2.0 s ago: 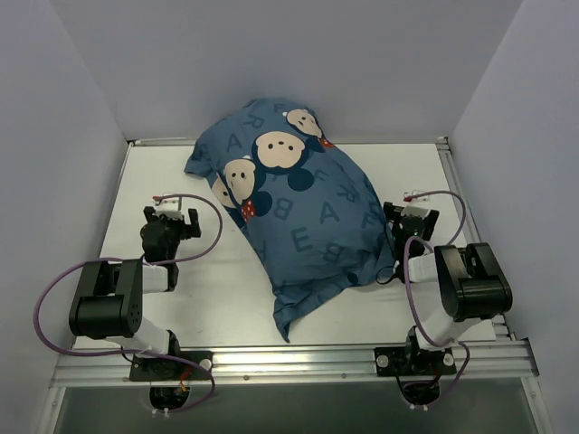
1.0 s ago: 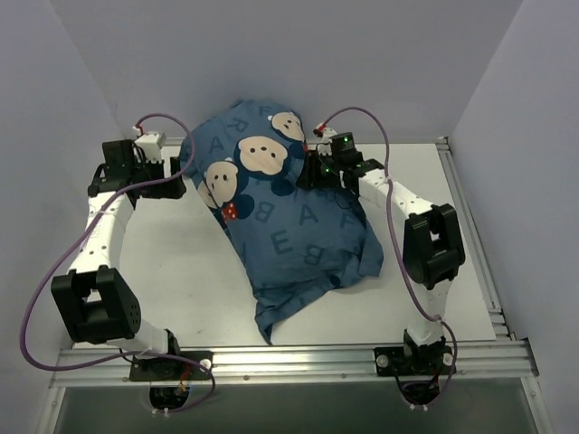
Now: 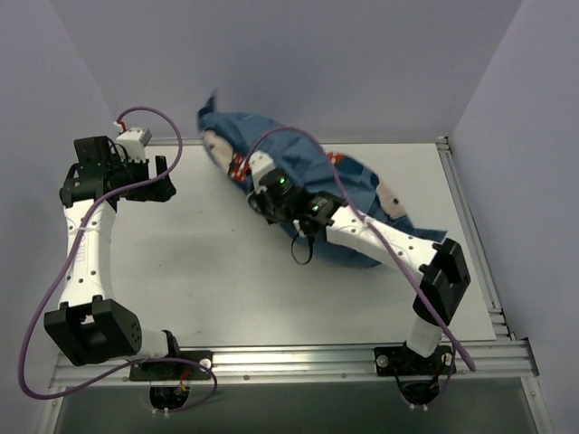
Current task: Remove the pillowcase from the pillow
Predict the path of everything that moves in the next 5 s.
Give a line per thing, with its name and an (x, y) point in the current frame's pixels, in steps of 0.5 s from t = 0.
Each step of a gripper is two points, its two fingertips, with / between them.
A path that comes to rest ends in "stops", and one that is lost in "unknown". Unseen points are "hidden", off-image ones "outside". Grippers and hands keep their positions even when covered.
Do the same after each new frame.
blue patterned pillowcase: (315, 190) (255, 225) (250, 230) (237, 222) (228, 221) stops
white pillow: (312, 190) (255, 222) (252, 226) (239, 213) (233, 208) stops
robot's left gripper: (147, 189)/(176, 191) (145, 192)/(175, 194) (163, 216)/(185, 223) (146, 162)/(173, 170) (281, 209)/(288, 232) (299, 225)/(305, 246) (305, 218)/(312, 236) (306, 225)/(312, 243) (313, 239)/(315, 258) (312, 224)/(317, 243) (317, 232)/(321, 244)
robot's right gripper: (262, 204)/(263, 203) (224, 291)/(242, 261) (312, 180)/(341, 175) (321, 220)/(342, 220) (311, 224)/(322, 225) (320, 232)/(320, 232) (323, 240)/(323, 240) (325, 240)/(325, 240) (328, 238)/(328, 238) (331, 240)/(331, 240) (333, 242)/(333, 242)

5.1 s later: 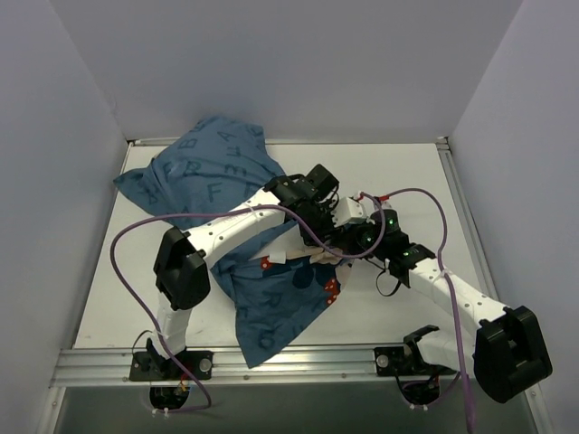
blue patterned pillowcase: (231, 221) (232, 220) (233, 218) (235, 217) (235, 212) (229, 203) (221, 193) (214, 188) (205, 183) (199, 178) (202, 179)
white pillow: (236, 206) (236, 206) (236, 204) (237, 203) (237, 199) (234, 189) (230, 178) (228, 174) (216, 169) (210, 163) (213, 161)
robot's left gripper: (318, 234)/(321, 247) (312, 227)/(315, 244) (304, 222)/(307, 237) (292, 232)/(292, 232) (285, 215)/(285, 215) (292, 189)/(292, 190) (295, 171)/(295, 171) (279, 157)/(279, 157) (257, 130)/(257, 131) (252, 115)/(252, 115) (250, 107)/(250, 107)
robot's right gripper: (333, 242)/(333, 242) (337, 235)/(337, 235) (341, 227)/(341, 227) (352, 212)/(352, 212) (344, 217)/(344, 217) (330, 204)/(349, 209) (287, 216)/(309, 213) (297, 225)/(297, 224) (310, 262)/(311, 262) (278, 248)/(299, 243) (272, 228)/(272, 228)

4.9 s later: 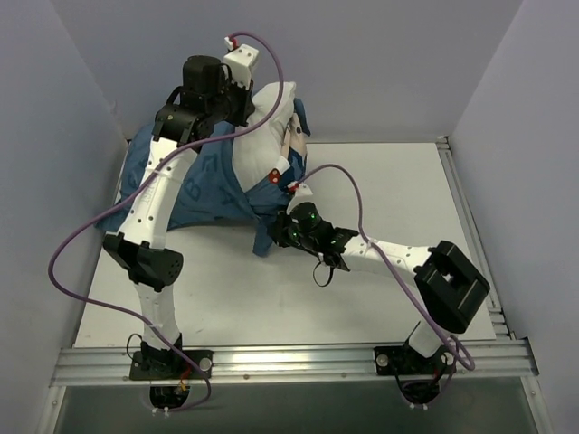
blue patterned pillowcase: (199, 177) (214, 186) (201, 212) (193, 233) (191, 242) (190, 242) (190, 242) (190, 242) (189, 241) (188, 235) (198, 226)
white pillow: (213, 159) (217, 167) (213, 191) (209, 214) (207, 226) (207, 226) (207, 226) (207, 226) (206, 224) (206, 214) (214, 198)
robot's left gripper: (252, 108)/(253, 108) (232, 106)/(232, 106) (231, 135)/(231, 135) (243, 145)/(243, 145) (260, 157)/(260, 157) (260, 157)/(260, 157) (260, 157)/(260, 157) (260, 156)/(260, 156) (260, 152)/(260, 152) (251, 141)/(251, 141) (225, 117)/(225, 117)
robot's right gripper: (268, 231)/(268, 231) (318, 234)/(318, 234) (330, 246)/(330, 246) (331, 258)/(337, 260) (324, 200)/(338, 201) (299, 222)/(308, 222) (307, 218)/(311, 219) (325, 226)/(325, 226) (305, 223)/(319, 223) (302, 215)/(317, 204) (315, 199)/(315, 199)

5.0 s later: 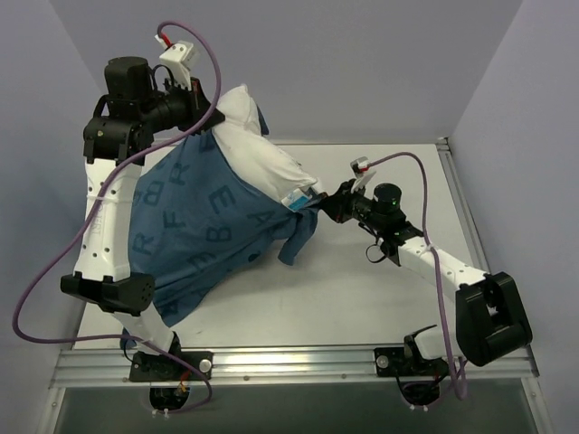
blue patterned pillowcase: (199, 225) (193, 230) (185, 236) (181, 236) (175, 232) (171, 229) (168, 231) (168, 231) (168, 231) (197, 244) (206, 248)
white pillow: (214, 196) (212, 203) (208, 214) (202, 215) (192, 216) (187, 219) (184, 224) (184, 224) (186, 224) (236, 221) (255, 223)
robot's left gripper: (224, 115)/(224, 115) (241, 128)/(241, 128) (256, 141)/(257, 141) (257, 142)/(257, 142) (255, 149)/(255, 149) (241, 151)/(265, 166) (242, 192)/(255, 201) (235, 195)/(249, 205) (226, 199)/(238, 207) (224, 197)/(224, 197) (205, 203)/(206, 204)
robot's right gripper: (317, 200)/(317, 200) (316, 211)/(336, 208) (296, 174)/(317, 162) (277, 198)/(294, 188) (257, 212)/(258, 212) (261, 224)/(263, 224) (255, 231)/(256, 231) (258, 232)/(259, 232) (261, 233)/(262, 233) (301, 212)/(302, 212) (334, 217)/(336, 217)

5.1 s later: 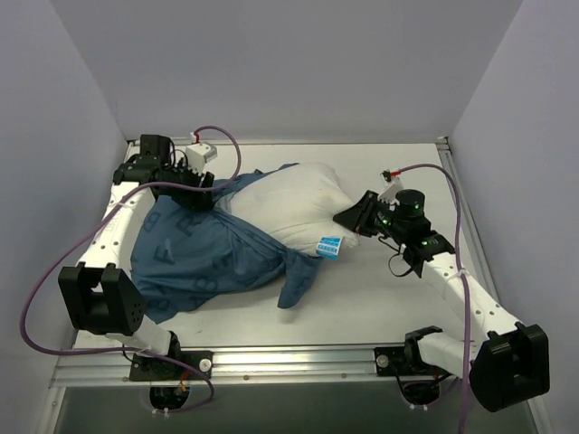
blue patterned pillowcase: (206, 249) (226, 240) (242, 231) (248, 203) (248, 203) (248, 202) (246, 206) (235, 204) (208, 193) stops
white pillow: (258, 223) (255, 226) (267, 220) (279, 200) (279, 200) (279, 200) (280, 204) (273, 205) (255, 194) stops
robot's left gripper: (199, 199)/(213, 208) (130, 213)/(156, 221) (163, 256)/(184, 264) (145, 213)/(170, 219) (168, 232)/(192, 240) (167, 230)/(167, 230) (162, 223)/(162, 223) (156, 182)/(183, 191) (247, 236)/(260, 262) (245, 232)/(267, 252) (234, 241)/(234, 241)
robot's right gripper: (335, 217)/(336, 217) (337, 209)/(338, 210) (347, 214)/(349, 215) (348, 217)/(350, 218) (348, 217)/(349, 218) (360, 216)/(361, 217) (368, 221)/(369, 222) (345, 238)/(346, 240) (311, 225)/(312, 226) (307, 224)/(308, 225) (315, 222)/(316, 224)

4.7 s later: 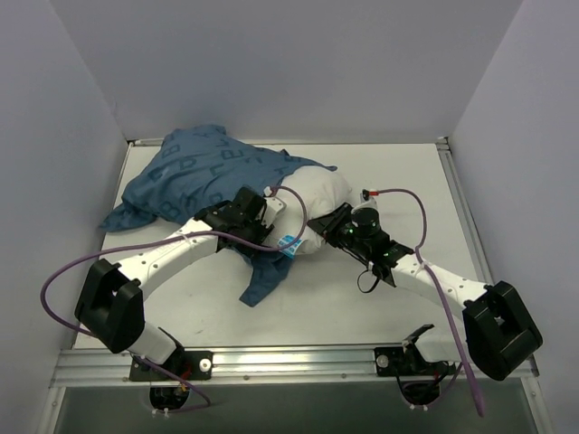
blue patterned pillowcase: (205, 191) (206, 189) (207, 191) (205, 195) (204, 198) (204, 198) (201, 196) (197, 187) (190, 200) (197, 207) (202, 208)
white pillow: (251, 193) (257, 198) (261, 209) (259, 221) (257, 228) (260, 231) (257, 234) (251, 234) (253, 240) (257, 244) (260, 246)
robot's left gripper: (247, 244)/(255, 251) (206, 218)/(206, 218) (200, 232)/(208, 236) (233, 194)/(244, 222) (286, 194)/(298, 211) (292, 198)/(292, 198) (292, 194)/(292, 195) (285, 179)/(285, 180) (244, 169)/(245, 169) (224, 152)/(246, 161) (202, 191)/(219, 210)
robot's right gripper: (308, 223)/(309, 224) (322, 235)/(323, 236) (310, 255)/(312, 255) (292, 278)/(294, 278) (295, 278)/(296, 278) (314, 210)/(339, 216) (306, 208)/(328, 213) (299, 227)/(299, 227) (316, 232)/(317, 232) (319, 231)/(320, 231) (325, 229)/(325, 229)

